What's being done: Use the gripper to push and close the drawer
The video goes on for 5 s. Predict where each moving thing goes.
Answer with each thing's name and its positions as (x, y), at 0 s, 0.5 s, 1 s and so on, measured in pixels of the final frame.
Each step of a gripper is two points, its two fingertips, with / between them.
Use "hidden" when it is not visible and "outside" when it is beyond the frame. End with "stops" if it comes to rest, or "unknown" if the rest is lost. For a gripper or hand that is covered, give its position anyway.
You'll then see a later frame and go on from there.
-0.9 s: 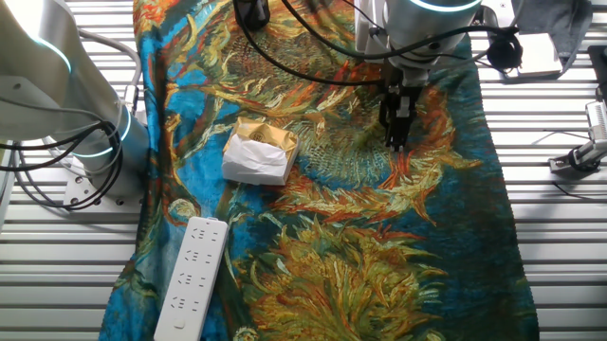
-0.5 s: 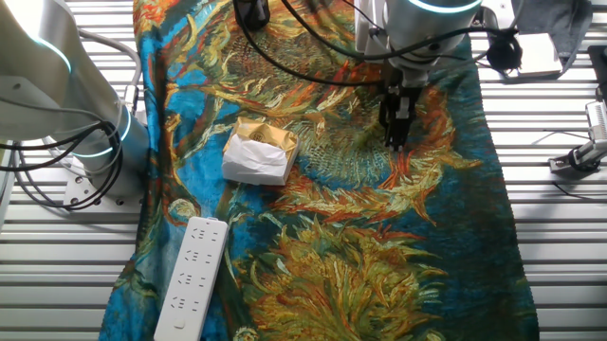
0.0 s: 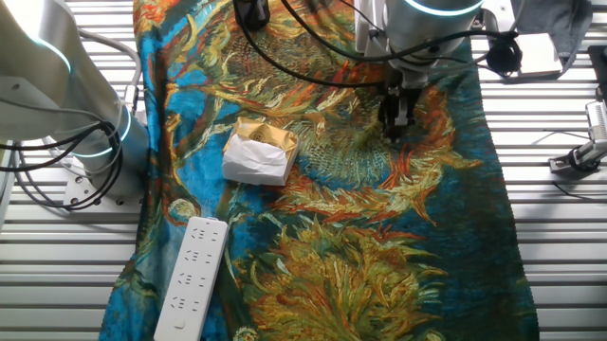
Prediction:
gripper: (385, 111)/(387, 136) (386, 123)/(386, 124) (386, 124)/(386, 124) (386, 124)/(386, 124) (386, 126)/(386, 126) (408, 144)/(408, 144) (436, 175)/(436, 175) (445, 182)/(445, 182) (444, 141)/(444, 141) (434, 104)/(434, 104) (428, 89)/(428, 89)

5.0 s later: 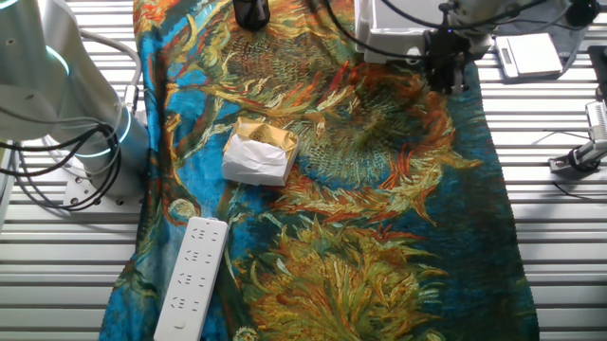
white plastic drawer with white knob: (410, 28) (410, 28) (410, 28) (410, 28) (410, 28) (410, 28) (410, 28) (410, 28) (410, 28) (410, 23) (407, 12)
gripper: (427, 90)/(427, 90) (446, 80)/(446, 80) (452, 73)/(452, 73) (451, 73)/(451, 73) (449, 74)/(449, 74) (449, 74)/(449, 74) (450, 73)/(450, 73) (452, 62)/(452, 62) (449, 52)/(449, 52) (443, 41)/(443, 41) (438, 18)/(438, 18)

